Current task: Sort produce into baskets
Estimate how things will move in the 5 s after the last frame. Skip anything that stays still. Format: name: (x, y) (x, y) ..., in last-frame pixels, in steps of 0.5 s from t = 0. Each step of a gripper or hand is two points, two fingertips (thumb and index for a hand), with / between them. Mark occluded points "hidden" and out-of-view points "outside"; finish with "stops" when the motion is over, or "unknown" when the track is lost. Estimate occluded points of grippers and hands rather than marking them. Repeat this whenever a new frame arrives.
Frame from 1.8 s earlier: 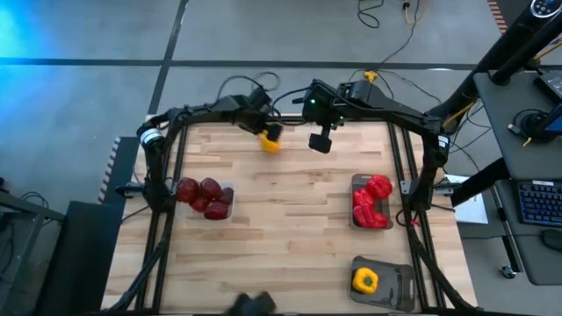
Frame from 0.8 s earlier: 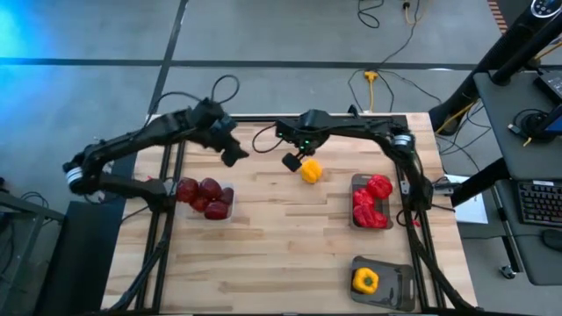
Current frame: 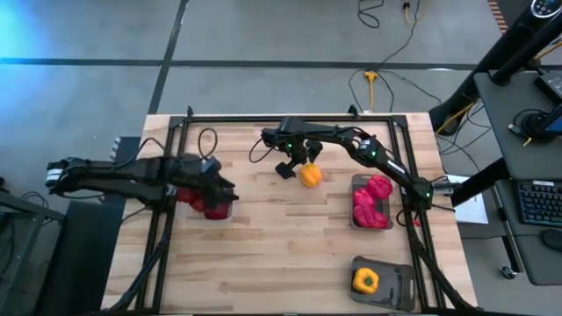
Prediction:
yellow bell pepper: (310, 175) (310, 176) (313, 178) (315, 184) (343, 224) (378, 269) (389, 278) (393, 289) stops
robot's left gripper: (235, 187)/(238, 198) (234, 195)/(237, 207) (233, 199)/(237, 210) (232, 208)/(235, 220) (245, 209)/(244, 224) (256, 209)/(254, 226) (252, 205)/(248, 224) (237, 196)/(231, 215) (219, 194)/(209, 215) (225, 194)/(215, 213) (217, 169)/(210, 188)
robot's right gripper: (295, 176)/(310, 163) (296, 180)/(310, 165) (301, 181)/(311, 168) (300, 186)/(310, 175) (324, 230)/(328, 212) (375, 274)/(377, 255) (383, 290)/(384, 270) (384, 293)/(385, 268) (338, 259)/(342, 234) (302, 195)/(302, 193) (319, 186)/(319, 183)

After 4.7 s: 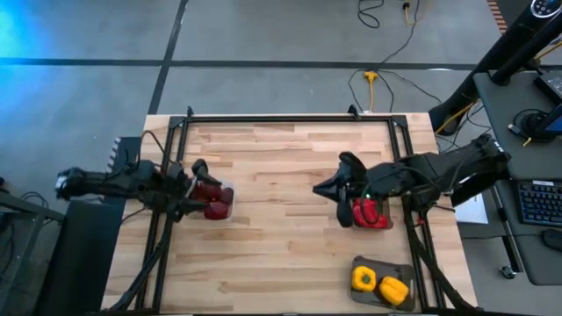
stack of pink and white baskets with fruit: hidden hidden hidden hidden hidden hidden hidden hidden hidden (298, 8) (292, 68)
hand on the right: outside outside outside outside outside outside outside outside outside (313, 6)/(308, 26) (320, 64)/(321, 86)
robot's left gripper: (221, 186)/(211, 206) (213, 171)/(206, 190) (216, 171)/(211, 191) (218, 162)/(219, 180) (223, 175)/(222, 195) (225, 179)/(223, 197) stops
robot's right gripper: (313, 188)/(314, 186) (330, 185)/(330, 182) (354, 192)/(353, 190) (357, 196)/(356, 194) (354, 194)/(354, 192) (352, 195)/(352, 193) (352, 195)/(352, 193) (354, 194)/(354, 192) stops

